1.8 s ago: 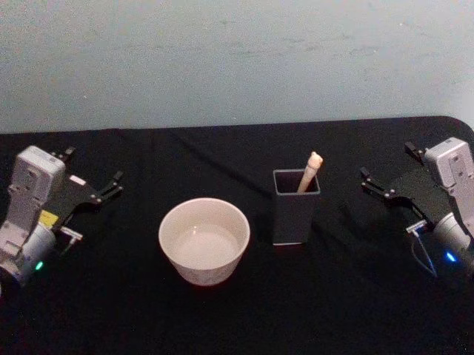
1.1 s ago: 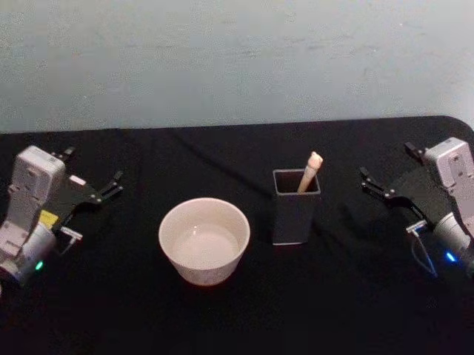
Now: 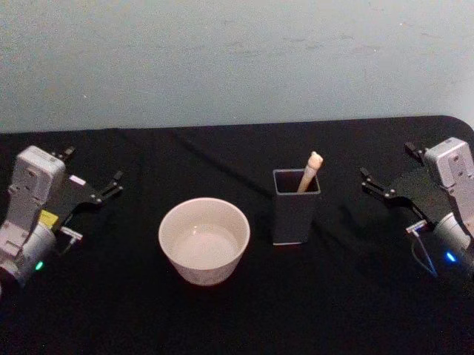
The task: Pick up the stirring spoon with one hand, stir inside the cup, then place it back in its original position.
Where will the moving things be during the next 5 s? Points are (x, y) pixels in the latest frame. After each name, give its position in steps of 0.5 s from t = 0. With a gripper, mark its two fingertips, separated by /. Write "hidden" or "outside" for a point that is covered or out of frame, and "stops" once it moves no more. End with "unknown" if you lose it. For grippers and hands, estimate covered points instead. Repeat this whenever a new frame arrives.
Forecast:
metal spoon with cream handle: (301, 191) (301, 191) (301, 191) (301, 191) (301, 191) (301, 191) (301, 191) (301, 190) (301, 184) (304, 150) (281, 129)
robot's right gripper: (366, 172)/(409, 148) (364, 172)/(407, 148) (336, 171)/(377, 148) (303, 170)/(341, 151) (290, 167)/(326, 151) (289, 167)/(325, 150) (295, 164)/(318, 153) (304, 161)/(312, 157) (300, 153)/(308, 149) (307, 118)/(315, 112) (294, 80)/(303, 72)

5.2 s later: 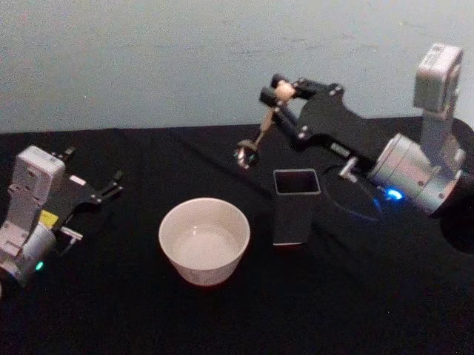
metal spoon with cream handle: (264, 126) (221, 174) (208, 202) (205, 210) (215, 216) (221, 216) (218, 212) (215, 209) (223, 212) (218, 231) (200, 228)
robot's right gripper: (265, 93)/(274, 84) (217, 148)/(224, 137) (199, 180)/(205, 170) (192, 193)/(197, 183) (208, 191)/(214, 181) (214, 206)/(220, 196) (191, 210)/(196, 199) (201, 186)/(207, 176) (215, 186)/(221, 176) (213, 209)/(218, 199) (187, 208)/(193, 197)

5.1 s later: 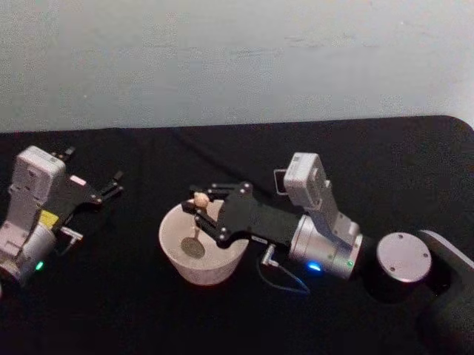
metal spoon with cream handle: (196, 226) (209, 210) (222, 210) (221, 228) (205, 232) (206, 227) (214, 223) (222, 219) (227, 220) (214, 231) (199, 229)
robot's right gripper: (187, 202)/(193, 192) (202, 184)/(208, 174) (213, 186)/(219, 177) (219, 202)/(225, 192) (190, 210)/(196, 200) (199, 193)/(206, 184) (209, 190)/(216, 181) (218, 188)/(224, 178) (224, 190)/(231, 181) (207, 212)/(213, 202) (185, 204)/(191, 193)

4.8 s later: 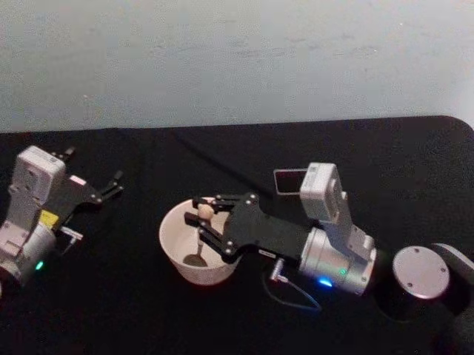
metal spoon with cream handle: (199, 239) (199, 214) (210, 209) (211, 204) (213, 200) (238, 141) (287, 114) (300, 125) (305, 139) (301, 156) (299, 171)
robot's right gripper: (190, 215)/(196, 204) (188, 189)/(195, 179) (201, 182)/(207, 172) (200, 183)/(207, 174) (205, 172)/(212, 163) (236, 108)/(244, 99) (286, 79)/(296, 71) (306, 92)/(316, 85) (305, 104)/(314, 97) (296, 127)/(305, 121) (295, 142)/(303, 137)

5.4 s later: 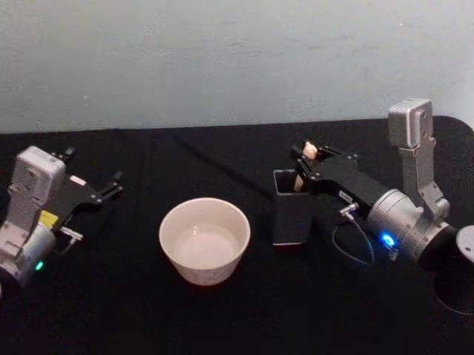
robot's right gripper: (297, 151)/(306, 147) (297, 159)/(306, 155) (296, 161)/(305, 157) (287, 163)/(312, 151) (281, 166)/(319, 147) (333, 89)/(380, 75) (344, 159)/(388, 144) (334, 180)/(376, 165) stops

